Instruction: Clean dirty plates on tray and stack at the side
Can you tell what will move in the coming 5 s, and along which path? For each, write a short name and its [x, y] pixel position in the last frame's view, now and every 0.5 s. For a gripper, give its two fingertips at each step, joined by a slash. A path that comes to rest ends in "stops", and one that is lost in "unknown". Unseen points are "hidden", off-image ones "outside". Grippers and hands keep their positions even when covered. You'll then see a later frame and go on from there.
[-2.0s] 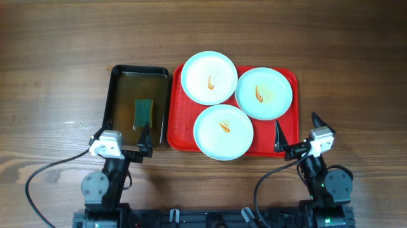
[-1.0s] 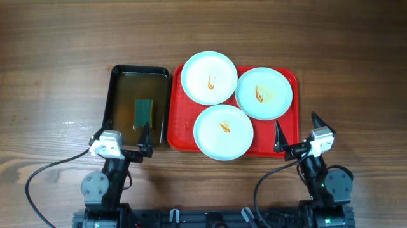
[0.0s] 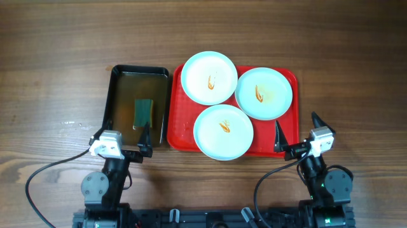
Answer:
green and yellow sponge: [143, 113] [143, 113] [143, 113] [143, 113] [143, 113] [143, 113] [143, 113] [143, 114] [147, 113] [149, 104] [156, 115]
robot's left gripper: [113, 119]/[147, 123] [113, 119]/[147, 123] [115, 121]/[148, 124] [114, 116]/[146, 114] [125, 110]/[155, 107] [133, 106]/[156, 104] [137, 113]/[156, 111] [141, 117]/[152, 115] [149, 116]/[150, 116] [150, 107]/[150, 107] [157, 117]/[158, 117]
robot's right gripper: [277, 121]/[311, 113] [277, 121]/[311, 113] [277, 122]/[309, 115] [273, 122]/[304, 120] [261, 113]/[286, 114] [252, 123]/[274, 127] [252, 122]/[274, 126] [252, 122]/[274, 127] [252, 121]/[274, 126] [249, 127]/[266, 130] [246, 128]/[257, 130]

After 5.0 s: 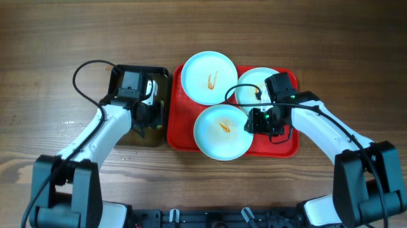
green and yellow sponge: [156, 115] [162, 117] [173, 107] [228, 118] [219, 122] [173, 110] [156, 112] stops
robot's left gripper: [157, 117]/[158, 117] [166, 118]/[167, 118] [171, 103]/[171, 103] [231, 118]/[231, 118] [222, 127]/[222, 127] [170, 105]/[172, 105] [147, 114]/[169, 112] [158, 109]/[158, 109] [156, 123]/[161, 123] [146, 126]/[162, 125] [145, 127]/[163, 125]
robot's right gripper: [246, 128]/[257, 130] [246, 128]/[257, 130] [249, 130]/[254, 131] [252, 131]/[252, 132] [250, 131]/[251, 131] [248, 130]/[254, 131] [248, 130]/[254, 131] [248, 130]/[254, 131] [248, 131]/[254, 132] [247, 131]/[256, 133] [255, 128]/[256, 128]

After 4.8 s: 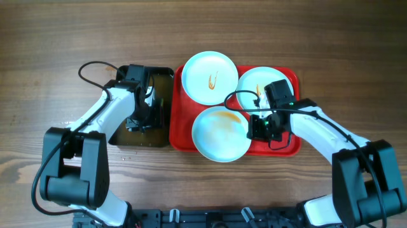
light blue plate: [221, 134] [218, 118] [220, 110] [254, 101] [300, 89] [316, 97] [332, 106] [336, 108] stops
light blue plate: [265, 93] [265, 93] [265, 93] [265, 93] [262, 96] [257, 105] [252, 113] [243, 123] [238, 123] [234, 124] [234, 124]
green and yellow sponge: [155, 113] [155, 113] [155, 113] [155, 113] [155, 113] [155, 113] [155, 113] [155, 114] [154, 115] [154, 113] [153, 101]
robot's left gripper: [146, 127]/[163, 125] [145, 126]/[163, 125] [145, 125]/[163, 124] [145, 125]/[163, 124] [145, 125]/[164, 124] [145, 125]/[163, 124] [145, 125]/[163, 124] [146, 118]/[165, 117] [154, 112]/[159, 111] [157, 117]/[157, 117] [156, 104]/[156, 104]
robot's right gripper: [249, 136]/[249, 136] [264, 110]/[264, 110] [239, 94]/[239, 94] [265, 87]/[266, 86] [351, 117]/[351, 117] [319, 100]/[330, 112] [277, 119]/[279, 121] [260, 132]/[261, 132] stops

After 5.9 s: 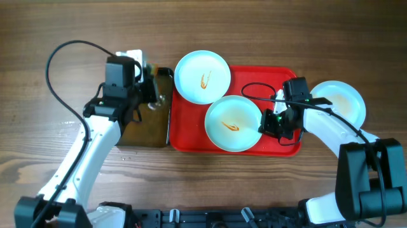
green and yellow sponge: [151, 79] [170, 104] [239, 117] [227, 123] [194, 105] [208, 108] [220, 111] [191, 113] [152, 119] [154, 115] [155, 114]
robot's left gripper: [150, 80]/[151, 80] [172, 104]/[173, 104] [241, 117]/[241, 117] [228, 125]/[228, 125] [170, 102]/[170, 102] [226, 112]/[226, 112] [219, 115]/[219, 115] [166, 103]/[166, 103] [148, 116]/[161, 117] [156, 108]/[156, 108] [152, 119]/[162, 119]

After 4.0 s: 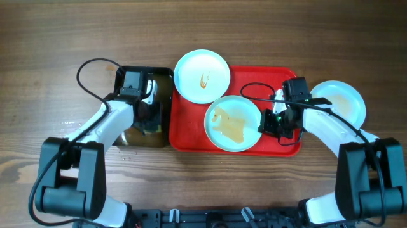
light blue plate: [233, 124] [233, 124] [233, 124] [240, 120] [256, 115] [250, 104] [267, 96] [307, 95] [333, 103] [336, 107] [336, 107]
robot's left gripper: [148, 116]/[161, 117] [156, 108]/[156, 108] [152, 119]/[162, 119] [150, 122]/[165, 122] [150, 123]/[165, 122] [150, 123]/[165, 122] [150, 123]/[165, 122] [150, 123]/[165, 122] [150, 123]/[165, 122] [150, 119]/[165, 119] [151, 108]/[164, 108]
robot's right gripper: [260, 130]/[260, 130] [260, 131]/[260, 131] [260, 131]/[260, 131] [260, 129]/[260, 129] [289, 116]/[289, 116] [284, 109]/[284, 109] [269, 84]/[270, 84] [327, 104]/[327, 104] [344, 109]/[354, 122] [267, 78]/[283, 77] [233, 66]/[250, 64]

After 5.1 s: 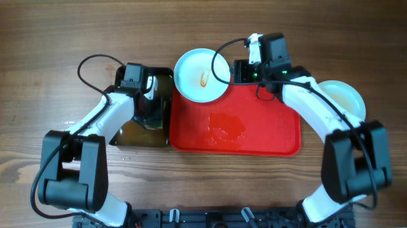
light blue plate: [202, 75] [206, 94] [217, 110] [222, 115] [222, 115] [222, 115] [222, 115] [221, 114] [220, 114] [219, 114] [217, 116]
green and yellow sponge: [155, 115] [155, 116] [155, 116] [155, 116] [156, 117] [154, 103] [151, 79] [158, 74] [181, 99] [215, 109] [211, 110]
robot's left gripper: [150, 113]/[163, 113] [149, 124]/[162, 124] [151, 122]/[161, 121] [150, 109]/[165, 109] [161, 116]/[161, 116] [154, 97]/[154, 97] [149, 71]/[149, 71] [151, 81]/[151, 81] [182, 99]/[182, 99] [233, 110]/[233, 110] [214, 112]/[214, 112]
robot's right gripper: [231, 70]/[247, 68] [226, 87]/[226, 87] [252, 119]/[252, 119] [251, 118]/[251, 118] [251, 117]/[251, 117] [251, 117]/[251, 117] [250, 116]/[251, 116] [250, 116]/[250, 116] [248, 116]/[248, 116] stops

